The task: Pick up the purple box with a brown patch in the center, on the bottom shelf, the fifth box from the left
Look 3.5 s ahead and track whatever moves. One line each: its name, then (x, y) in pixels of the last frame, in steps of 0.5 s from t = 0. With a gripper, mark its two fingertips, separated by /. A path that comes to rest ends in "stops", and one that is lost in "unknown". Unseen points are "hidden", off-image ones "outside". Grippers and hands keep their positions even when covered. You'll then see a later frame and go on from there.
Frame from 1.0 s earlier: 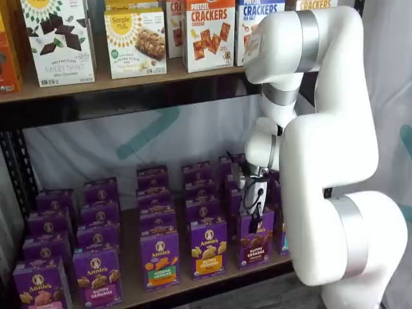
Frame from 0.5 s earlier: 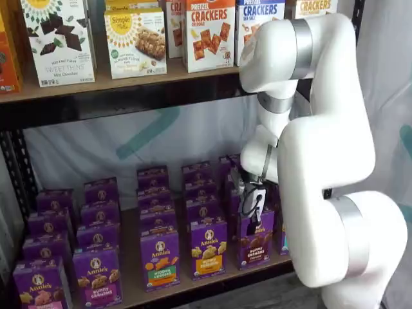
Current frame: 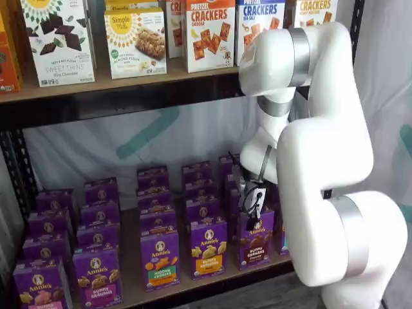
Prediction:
robot gripper: (250, 230)/(245, 217) (255, 234)/(249, 218) (255, 236)/(249, 221) (254, 236)/(250, 224) (254, 235)/(250, 227) stops

